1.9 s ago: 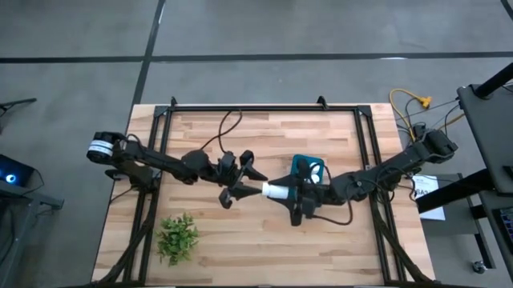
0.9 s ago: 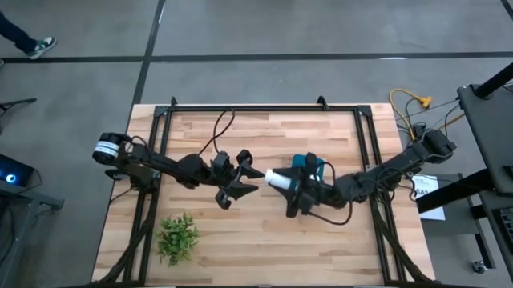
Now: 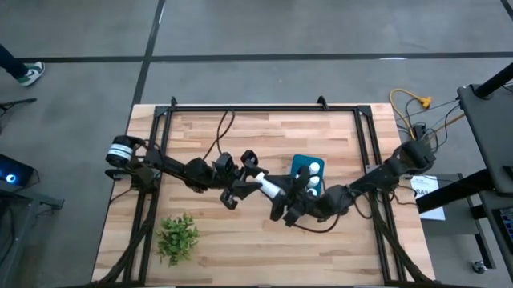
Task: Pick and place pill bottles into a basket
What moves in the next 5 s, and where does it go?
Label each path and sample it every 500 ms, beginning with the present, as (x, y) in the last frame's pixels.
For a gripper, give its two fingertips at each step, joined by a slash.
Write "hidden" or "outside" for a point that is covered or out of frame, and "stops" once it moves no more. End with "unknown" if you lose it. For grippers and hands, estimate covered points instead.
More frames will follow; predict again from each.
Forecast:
white pill bottle: (268, 185) (267, 184) (269, 184) (267, 183) (264, 182) (258, 183) (251, 186) stops
robot's left gripper: (269, 172)/(264, 182) (269, 172)/(265, 183) (269, 175)/(265, 183) (269, 173)/(266, 181) (268, 173)/(266, 181) (259, 173)/(257, 182) (254, 178)/(251, 188) stops
robot's right gripper: (258, 181)/(263, 174) (257, 181)/(262, 174) (258, 181)/(266, 169) (261, 185)/(269, 173) (259, 196)/(265, 181) (259, 208)/(259, 193) (258, 199)/(261, 181) (255, 197)/(256, 180) (254, 197)/(254, 180) (249, 195)/(250, 184) (250, 195)/(250, 184)

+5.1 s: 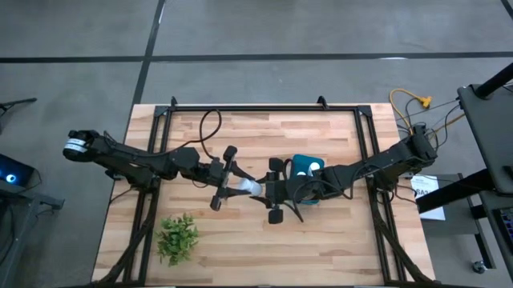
robot's left gripper: (254, 179)/(251, 191) (251, 177)/(248, 189) (250, 181)/(246, 193) (255, 185)/(251, 198) (258, 186)/(254, 199) (260, 189)/(254, 203) (261, 185)/(253, 206) (261, 187)/(255, 202) (260, 188)/(256, 199) (256, 185)/(252, 196) (250, 187)/(247, 197)
robot's right gripper: (250, 195)/(250, 184) (249, 193)/(249, 183) (247, 192)/(248, 181) (244, 193)/(246, 181) (243, 193)/(244, 182) (243, 192)/(244, 181) (243, 191)/(244, 180) (242, 192)/(243, 181) (242, 192)/(244, 181) (245, 199)/(246, 179) (259, 203)/(256, 183)

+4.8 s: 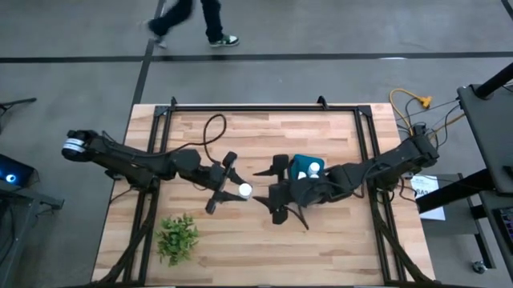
white pill bottle: (245, 190) (246, 197) (254, 205) (260, 211) (261, 212) (262, 212) (262, 213) (262, 213) (265, 213) (275, 202) (289, 183)
robot's left gripper: (251, 187)/(248, 197) (249, 192)/(246, 201) (259, 202)/(256, 210) (266, 209)/(262, 217) (265, 210)/(261, 218) (265, 211)/(260, 219) (264, 211)/(260, 219) (264, 211)/(260, 219) (265, 210)/(260, 220) (262, 203)/(257, 214) (254, 186)/(251, 198)
robot's right gripper: (252, 195)/(253, 174) (267, 216)/(259, 198) (269, 219)/(260, 204) (270, 224)/(260, 211) (265, 225)/(254, 212) (262, 221)/(253, 210) (261, 221)/(255, 214) (262, 221)/(256, 215) (264, 221)/(259, 215) (271, 215)/(266, 209) (281, 197)/(277, 190)

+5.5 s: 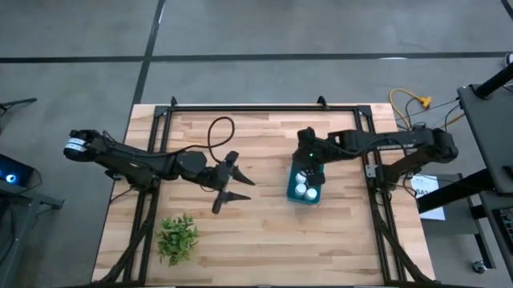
robot's left gripper: (254, 183)/(251, 196) (255, 182)/(252, 195) (255, 182)/(252, 195) (255, 182)/(252, 195) (255, 182)/(252, 195) (255, 182)/(252, 195) (255, 183)/(252, 195) (255, 182)/(252, 195) (255, 182)/(252, 195) (245, 178)/(243, 186) (232, 166)/(232, 166)
robot's right gripper: (296, 166)/(294, 159) (297, 167)/(295, 160) (298, 169)/(297, 162) (299, 167)/(298, 161) (299, 170)/(298, 163) (298, 170)/(297, 163) (299, 172)/(298, 162) (299, 172)/(298, 161) (298, 165)/(297, 154) (302, 166)/(299, 157) (319, 172)/(317, 168)

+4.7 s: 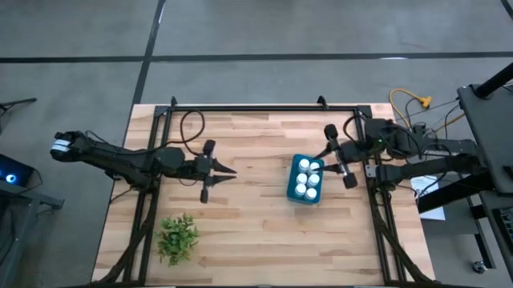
robot's left gripper: (236, 172)/(236, 175) (236, 161)/(236, 161) (225, 154)/(225, 154) (200, 153)/(200, 153) (180, 152)/(180, 152) (187, 156)/(187, 156) (201, 167)/(201, 167) (205, 169)/(205, 169) stops
robot's right gripper: (310, 169)/(308, 162) (328, 170)/(327, 167) (348, 167)/(347, 165) (354, 165)/(354, 163) (351, 163)/(350, 161) (345, 164)/(344, 161) (326, 167)/(326, 165) (321, 166)/(321, 165) stops

